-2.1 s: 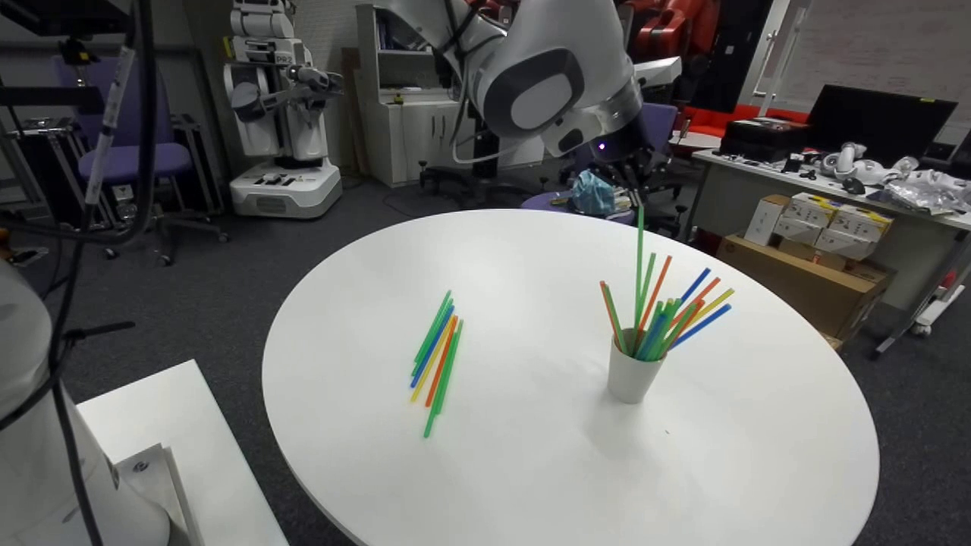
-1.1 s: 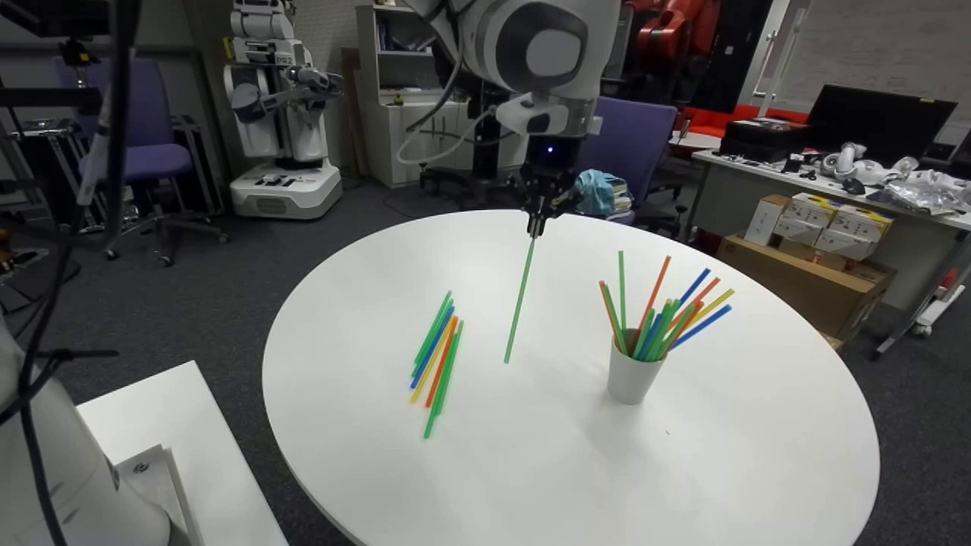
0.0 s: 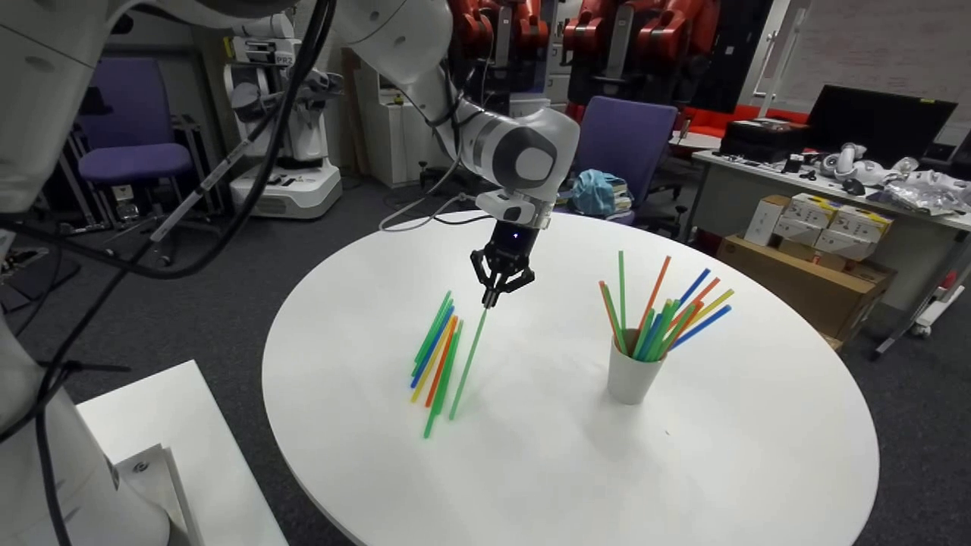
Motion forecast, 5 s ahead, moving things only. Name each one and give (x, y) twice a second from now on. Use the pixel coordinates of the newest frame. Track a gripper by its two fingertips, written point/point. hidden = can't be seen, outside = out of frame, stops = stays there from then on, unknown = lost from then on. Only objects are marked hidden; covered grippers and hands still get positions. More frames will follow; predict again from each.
green straw: (469, 362) (470, 368) (472, 373) (473, 378) (472, 379) (472, 379) (469, 379) (458, 378) (450, 375) stops
gripper: (488, 307)/(488, 307) (479, 312)/(495, 318) (471, 310)/(508, 324) (469, 329)/(510, 344) (456, 354)/(499, 366) (446, 358)/(490, 371) (435, 354)/(478, 370) (419, 351)/(461, 370) (410, 348)/(451, 367) (449, 340)/(491, 355) (508, 289)/(553, 289)

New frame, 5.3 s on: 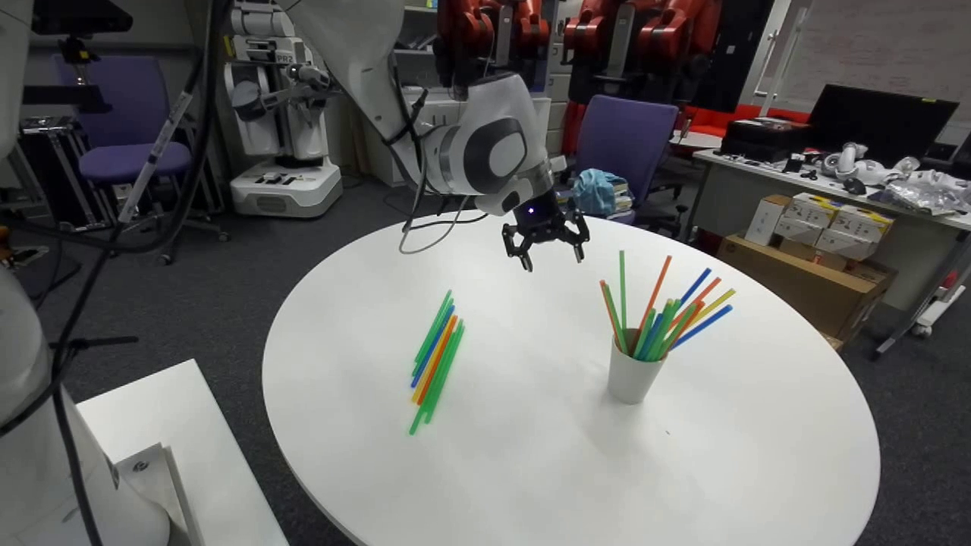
green straw: (624, 320) (624, 320) (624, 320) (624, 320) (624, 320) (624, 320) (627, 310) (628, 290) (608, 284) (560, 318) (506, 351)
gripper: (531, 270)/(577, 261) (575, 251)/(618, 237) (588, 281)/(626, 274) (598, 287)/(635, 282) (602, 281)/(631, 279) (614, 283)/(622, 282) (619, 280)/(620, 280) (630, 236)/(630, 236) (599, 226)/(600, 226) (566, 260)/(566, 260) (514, 304)/(515, 304)

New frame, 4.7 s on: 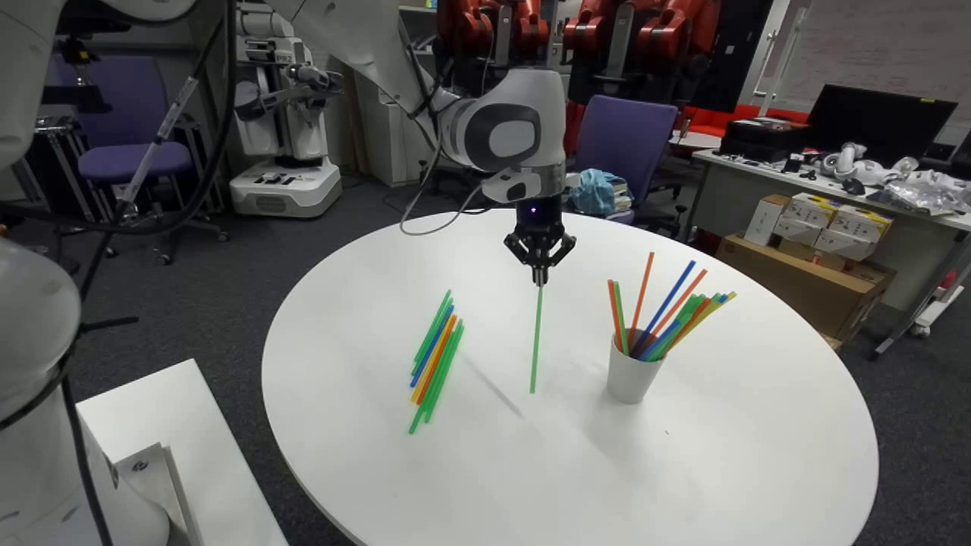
green straw: (537, 334) (475, 360) (446, 372) (448, 378) (450, 384) stops
gripper: (544, 283)/(544, 283) (486, 313)/(486, 314) (451, 331)/(451, 331) (458, 344)/(458, 344) (463, 340)/(470, 343) (471, 334)/(502, 344) (514, 314)/(558, 321) (557, 279)/(603, 286) (575, 259)/(613, 274) (588, 273)/(618, 290) (610, 293)/(641, 307)

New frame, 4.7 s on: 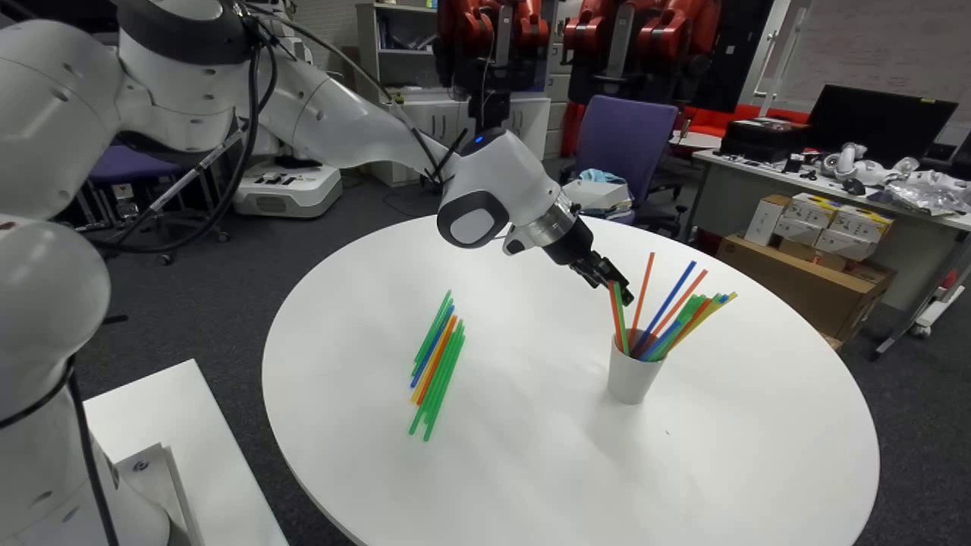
orange straw: (637, 318) (637, 318) (637, 318) (637, 318) (637, 318) (637, 318) (637, 318) (637, 318) (637, 318) (646, 306) (654, 284)
gripper: (597, 284)/(627, 300) (618, 296)/(649, 309) (620, 285)/(652, 295) (618, 277)/(649, 285) (630, 283)/(644, 286) (635, 283)/(635, 283) (626, 275)/(643, 278) (624, 270)/(657, 274) (641, 276)/(660, 278) (665, 252)/(665, 252) (673, 216)/(674, 216)

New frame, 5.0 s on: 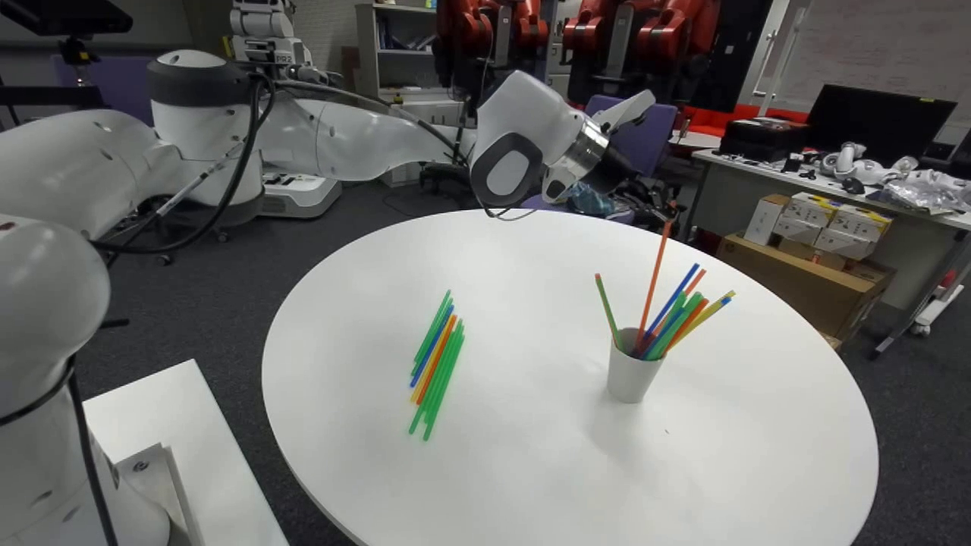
orange straw: (654, 284) (610, 240) (559, 261) (536, 328) (520, 360) (493, 372) (456, 380) (460, 384) stops
gripper: (673, 216)/(674, 216) (634, 165)/(634, 165) (578, 201)/(578, 201) (548, 284)/(549, 283) (531, 322)/(531, 322) (495, 334)/(495, 334) (473, 330)/(474, 331) (465, 306)/(487, 320) (492, 295)/(532, 312) (522, 283)/(563, 297) (539, 290)/(570, 316)

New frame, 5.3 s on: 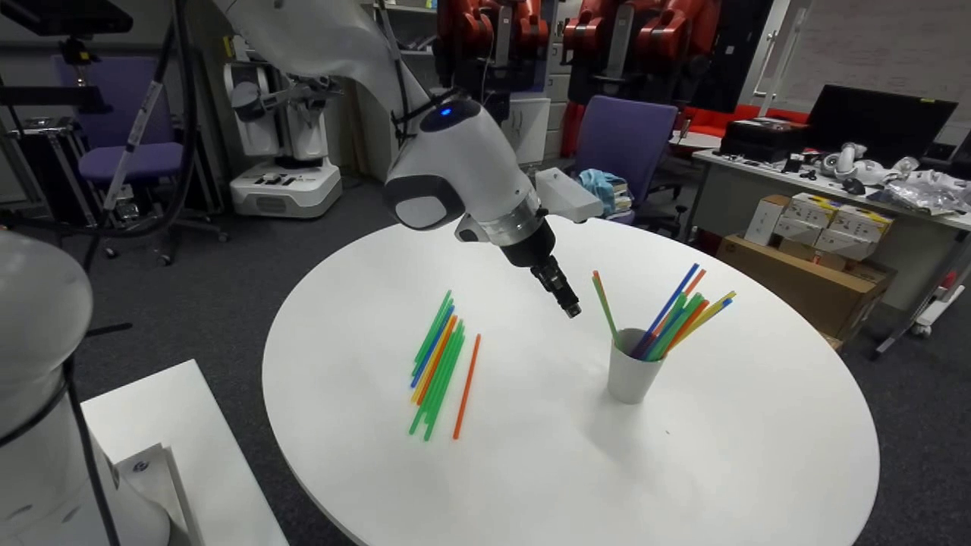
gripper: (551, 283)/(575, 313) (569, 269)/(589, 294) (601, 286)/(616, 301) (638, 332)/(643, 336) (642, 313)/(644, 314) (610, 284)/(626, 288) (601, 278)/(625, 281) (586, 280)/(614, 285) (588, 281)/(617, 287) (589, 270)/(618, 276) (593, 273)/(621, 280)

